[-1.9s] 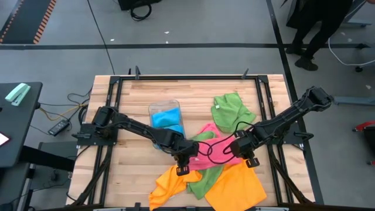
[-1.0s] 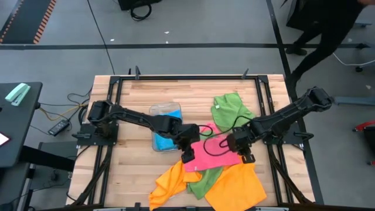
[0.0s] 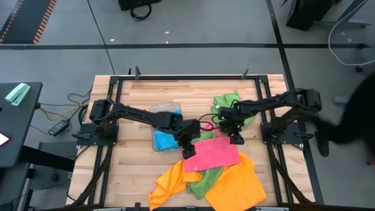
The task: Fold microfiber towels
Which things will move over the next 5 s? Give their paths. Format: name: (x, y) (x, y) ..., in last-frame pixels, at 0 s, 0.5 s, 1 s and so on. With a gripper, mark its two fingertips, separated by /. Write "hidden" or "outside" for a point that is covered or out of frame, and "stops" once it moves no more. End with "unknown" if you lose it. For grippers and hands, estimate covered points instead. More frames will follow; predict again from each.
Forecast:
pink microfiber towel: (211, 154) (211, 154) (211, 154) (212, 154) (218, 152) (225, 149) (224, 147) (223, 145) stops
robot's left gripper: (192, 148)/(194, 154) (192, 148)/(194, 154) (192, 148)/(194, 154) (192, 149)/(194, 154) (197, 143)/(199, 148) (201, 142)/(202, 147) (200, 139)/(203, 144) (198, 141)/(201, 145) (198, 143)/(201, 147) (196, 141)/(199, 146) (200, 137)/(197, 143)
robot's right gripper: (231, 144)/(229, 137) (230, 142)/(229, 136) (231, 145)/(229, 140) (232, 142)/(232, 142) (243, 139)/(243, 139) (249, 134)/(249, 134) (244, 130)/(244, 130) (238, 125)/(238, 125) (240, 124)/(239, 121) (241, 118)/(242, 111) (229, 113)/(230, 105)

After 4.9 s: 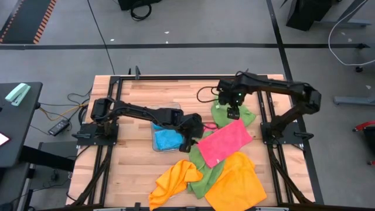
robot's left gripper: (200, 137)/(198, 144) (202, 125)/(200, 130) (190, 125)/(189, 128) (177, 132)/(176, 134) (174, 135)/(174, 136) (166, 140)/(166, 140) (169, 139)/(169, 139) (168, 147)/(168, 147) (179, 143)/(177, 148) (192, 149)/(188, 156) (201, 143)/(195, 149)
robot's right gripper: (230, 114)/(231, 107) (226, 98)/(229, 91) (213, 98)/(219, 95) (200, 121)/(207, 119) (194, 146)/(199, 142) (186, 149)/(190, 141) (189, 153)/(194, 146) (193, 156)/(198, 149) (200, 152)/(205, 146) (205, 144)/(210, 138) (209, 149)/(215, 143)

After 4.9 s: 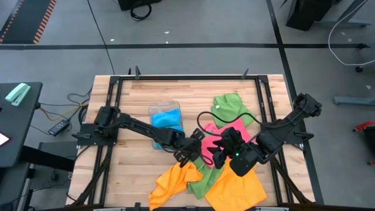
robot's left gripper: (200, 143)/(195, 149) (203, 141)/(197, 146) (203, 142)/(197, 145) (202, 141)/(198, 144) (196, 144)/(196, 145) (194, 145)/(193, 146) (197, 145)/(196, 146) (202, 139)/(202, 140) (207, 139)/(206, 140) (212, 138)/(212, 139) (213, 132)/(213, 133)
robot's right gripper: (208, 148)/(213, 142) (215, 147)/(220, 141) (215, 146)/(221, 140) (215, 145)/(220, 139) (218, 151)/(224, 145) (223, 157)/(228, 151) (212, 156)/(218, 150) (208, 152)/(214, 145) (211, 149)/(217, 141) (221, 142)/(229, 134) (222, 136)/(230, 129)

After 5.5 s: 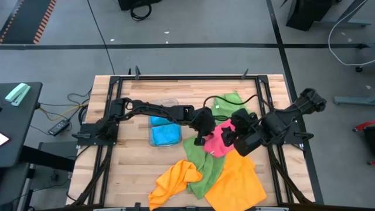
robot's left gripper: (213, 134)/(212, 135) (212, 131)/(211, 133) (210, 128)/(210, 135) (208, 126)/(209, 132) (198, 147)/(199, 153) (203, 145)/(201, 153) (208, 145)/(205, 152) (212, 147)/(209, 153) (212, 146)/(209, 151) (211, 150)/(210, 150) (214, 151)/(213, 152)
robot's right gripper: (222, 128)/(231, 123) (222, 124)/(230, 118) (223, 124)/(231, 117) (231, 131)/(236, 122) (241, 127)/(244, 117) stops

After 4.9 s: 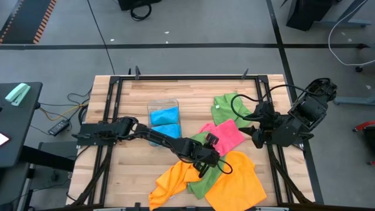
robot's left gripper: (215, 151)/(214, 152) (210, 149)/(208, 153) (208, 145)/(205, 152) (207, 147)/(206, 149) (208, 147)/(208, 148) (217, 146)/(216, 147) (223, 149)/(222, 150) (224, 148)/(224, 149) (225, 143)/(223, 148) (212, 135)/(211, 141) (219, 134)/(219, 141)
robot's right gripper: (239, 129)/(243, 119) (239, 129)/(243, 118) (239, 128)/(243, 118) (238, 128)/(243, 117) (239, 128)/(243, 117) (238, 127)/(243, 117) (238, 126)/(243, 117) (238, 125)/(243, 116) (238, 125)/(243, 116) (244, 132)/(249, 123) (241, 137)/(246, 130)

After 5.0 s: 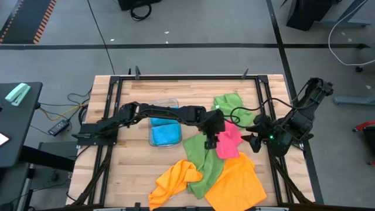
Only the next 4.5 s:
robot's left gripper: (219, 134)/(219, 141) (222, 131)/(222, 138) (219, 132)/(220, 137) (216, 135)/(217, 136) (215, 138)/(215, 138) (208, 141)/(209, 144) (212, 138)/(213, 147) (215, 136)/(217, 142) (219, 130)/(222, 137) (217, 134)/(218, 139)
robot's right gripper: (241, 137)/(246, 130) (240, 136)/(246, 129) (240, 136)/(245, 129) (240, 136)/(245, 129) (240, 136)/(245, 129) (241, 139)/(246, 131) (234, 147)/(238, 140) (233, 144)/(238, 137) stops

